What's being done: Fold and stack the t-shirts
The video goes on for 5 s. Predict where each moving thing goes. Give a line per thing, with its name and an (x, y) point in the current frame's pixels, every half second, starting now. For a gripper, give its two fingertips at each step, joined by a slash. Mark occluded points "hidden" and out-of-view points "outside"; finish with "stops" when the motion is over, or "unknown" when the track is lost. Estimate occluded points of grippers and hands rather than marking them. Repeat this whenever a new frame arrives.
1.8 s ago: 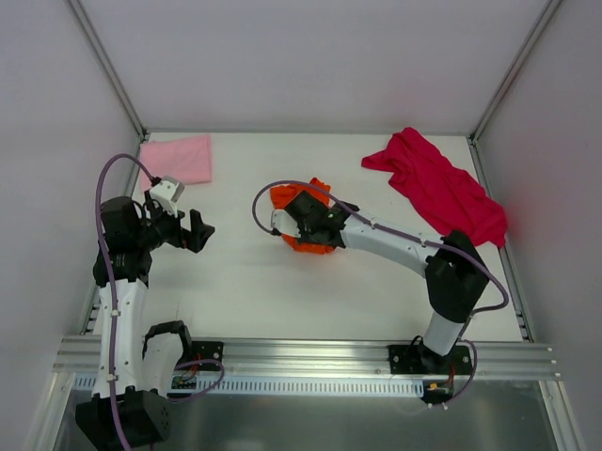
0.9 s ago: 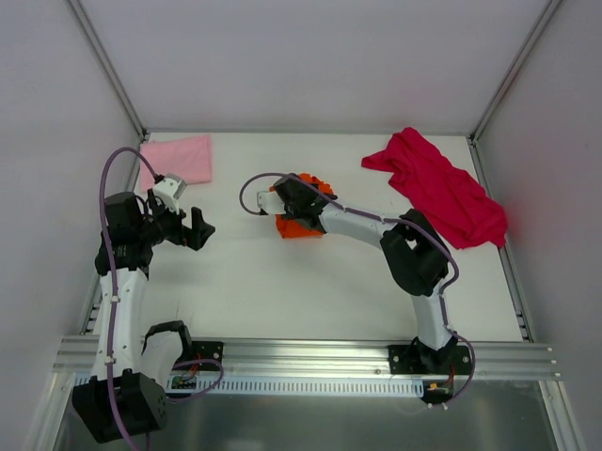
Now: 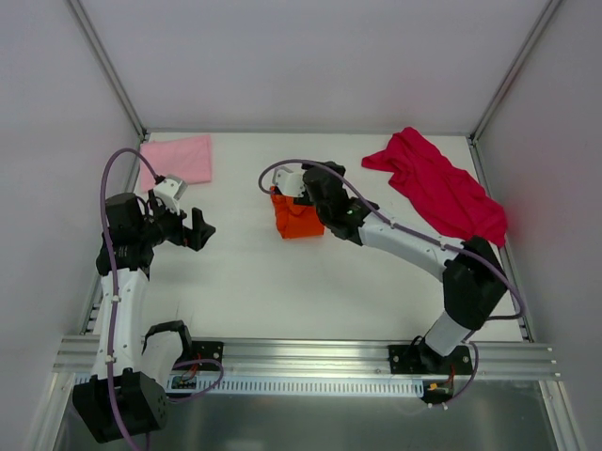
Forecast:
left gripper: (197, 209)/(215, 229) (197, 209)/(215, 229) (197, 209)/(214, 231) (197, 210)/(212, 233) (198, 210)/(212, 234) (198, 211)/(213, 234) (198, 212)/(214, 234) (198, 205)/(214, 229) (197, 192)/(213, 219) (195, 184)/(211, 211) (195, 186)/(213, 211)
right gripper: (305, 188)/(337, 171) (310, 190)/(325, 180) (307, 185)/(319, 179) (304, 181)/(313, 177) (299, 183)/(307, 181) (301, 183)/(307, 180) (301, 184)/(308, 180) (296, 189)/(304, 186) (292, 190)/(299, 188) (288, 181)/(301, 182) (295, 156)/(320, 167)

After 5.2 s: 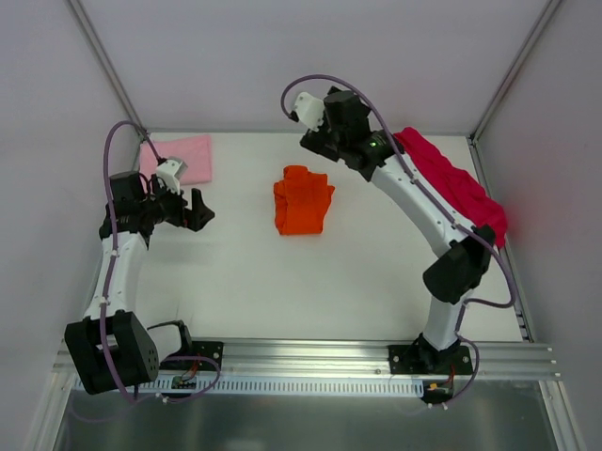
orange t-shirt: (302, 201) (302, 201) (302, 201) (302, 201) (302, 201) (302, 201) (302, 201) (297, 201) (291, 201) stops
left gripper: (196, 189)/(214, 214) (202, 189)/(223, 215) (221, 176)/(243, 209) (245, 172)/(262, 209) (266, 161)/(279, 199) (280, 162)/(290, 201) (287, 164)/(297, 204) (283, 166)/(292, 206) (275, 170)/(284, 205) (267, 185)/(274, 207) (268, 197)/(274, 208)
right gripper: (302, 143)/(333, 160) (368, 192)/(396, 219) (380, 203)/(408, 231) (382, 205)/(411, 233) (381, 207)/(410, 234) (382, 204)/(411, 232) (385, 201)/(413, 230) (384, 200)/(413, 230) (384, 201)/(413, 231) stops

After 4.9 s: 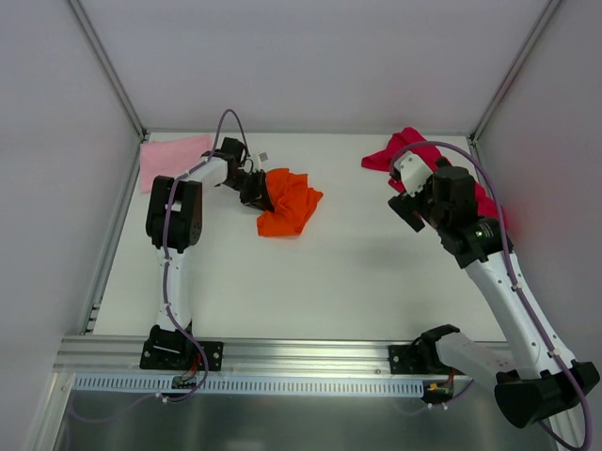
orange t-shirt: (287, 202) (286, 202) (273, 194) (248, 168) (227, 163) (209, 156) (179, 146) (172, 158) (167, 166) stops
left gripper: (268, 197)/(274, 210) (269, 195)/(273, 202) (262, 184)/(266, 191) (242, 159)/(244, 166) (218, 153)/(220, 159) (200, 146)/(201, 153) (172, 132)/(173, 142) (167, 128)/(170, 149) (175, 118)/(182, 151) (182, 127)/(198, 155) (201, 193)/(221, 220)
right gripper: (388, 202)/(418, 232) (388, 202)/(418, 232) (387, 206)/(417, 235) (386, 212)/(415, 241) (386, 218)/(415, 247) (386, 226)/(415, 254) (385, 232)/(414, 260) (386, 234)/(415, 262) (385, 236)/(414, 264) (383, 238)/(413, 265) (384, 230)/(412, 258)

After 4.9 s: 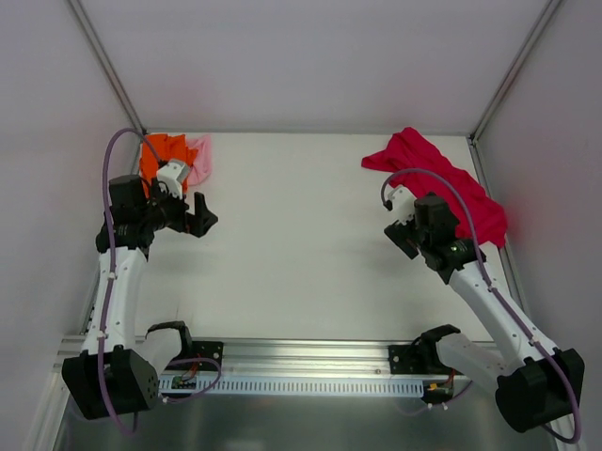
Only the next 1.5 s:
left gripper: (198, 193)/(218, 219) (215, 197)/(234, 225) (220, 198)/(238, 225) (220, 197)/(237, 224)

